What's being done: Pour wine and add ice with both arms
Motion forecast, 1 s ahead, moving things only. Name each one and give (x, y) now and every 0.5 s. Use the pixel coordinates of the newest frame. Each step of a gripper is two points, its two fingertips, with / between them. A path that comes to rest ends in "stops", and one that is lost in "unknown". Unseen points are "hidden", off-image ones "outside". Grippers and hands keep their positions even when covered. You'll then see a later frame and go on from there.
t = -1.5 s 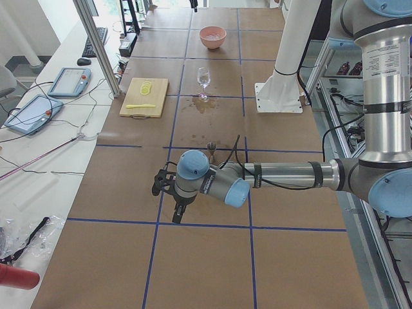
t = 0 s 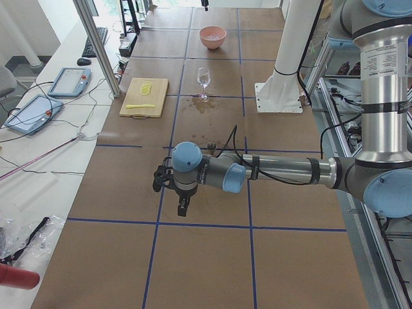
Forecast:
robot's left gripper: (184, 212)/(189, 190) (180, 208)/(185, 186) (178, 203)/(183, 182)

